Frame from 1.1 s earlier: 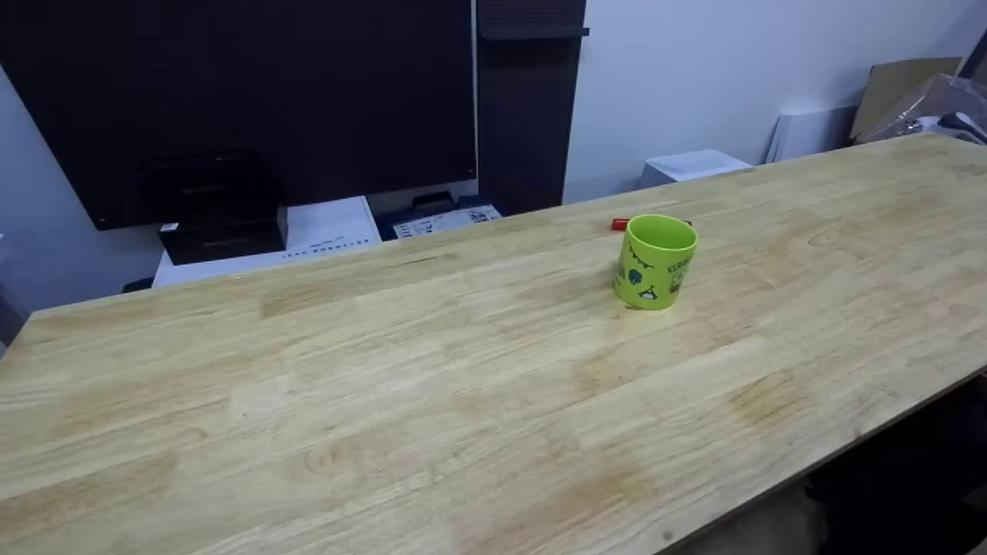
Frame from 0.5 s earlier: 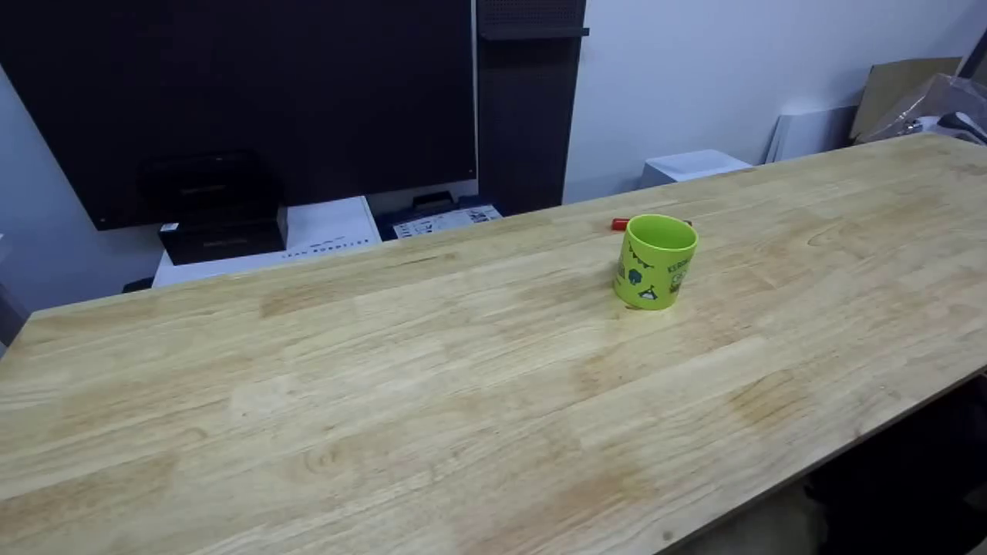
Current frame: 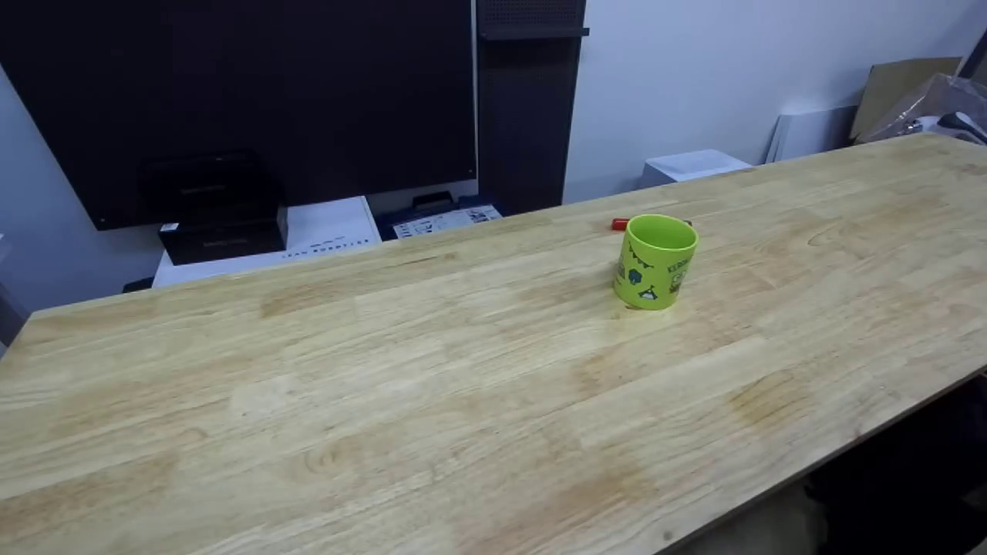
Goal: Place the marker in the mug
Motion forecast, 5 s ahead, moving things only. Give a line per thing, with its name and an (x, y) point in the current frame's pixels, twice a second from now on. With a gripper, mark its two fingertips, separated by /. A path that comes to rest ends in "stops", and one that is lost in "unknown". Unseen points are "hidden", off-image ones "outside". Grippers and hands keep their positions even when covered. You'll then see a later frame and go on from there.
gripper: outside outside outside outside/(985, 1) (913, 14)/(959, 28) (787, 84)/(842, 99) (774, 97)/(828, 112) (741, 117)/(777, 139) (689, 166)/(713, 189) (678, 177)/(702, 199) (673, 203)/(697, 225)

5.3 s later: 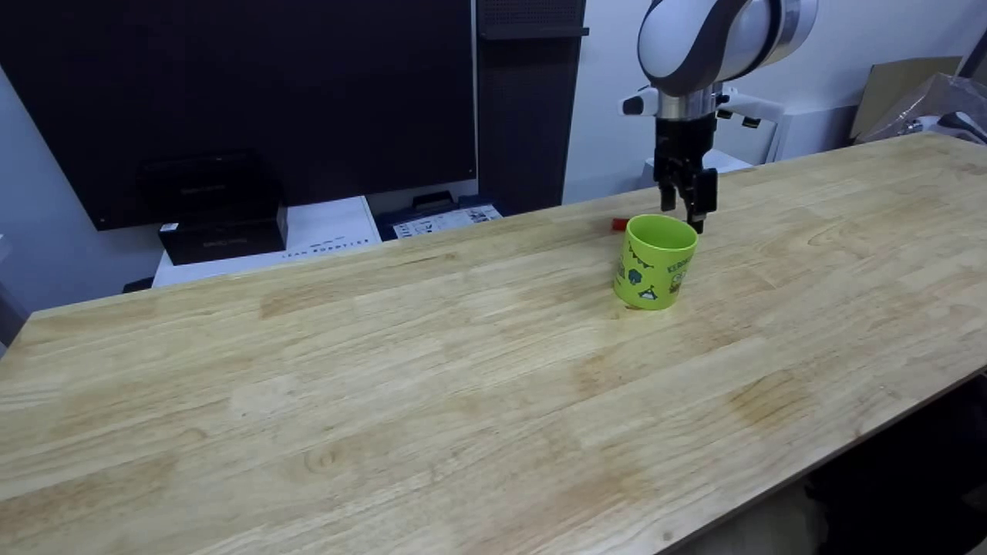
red-capped marker: (652, 224) (652, 224) (652, 224) (652, 223) (657, 213) (686, 170) (748, 101) (758, 133) (743, 175) (723, 186) (705, 196)
gripper: (669, 212)/(693, 234) (657, 205)/(677, 229) (642, 215)/(656, 238) (646, 222)/(652, 234) (650, 222)/(653, 228) (679, 175)/(683, 180) (749, 101)/(759, 100) (749, 141)/(757, 141) (737, 185)/(744, 187) (716, 195)/(723, 197) (700, 204)/(706, 206)

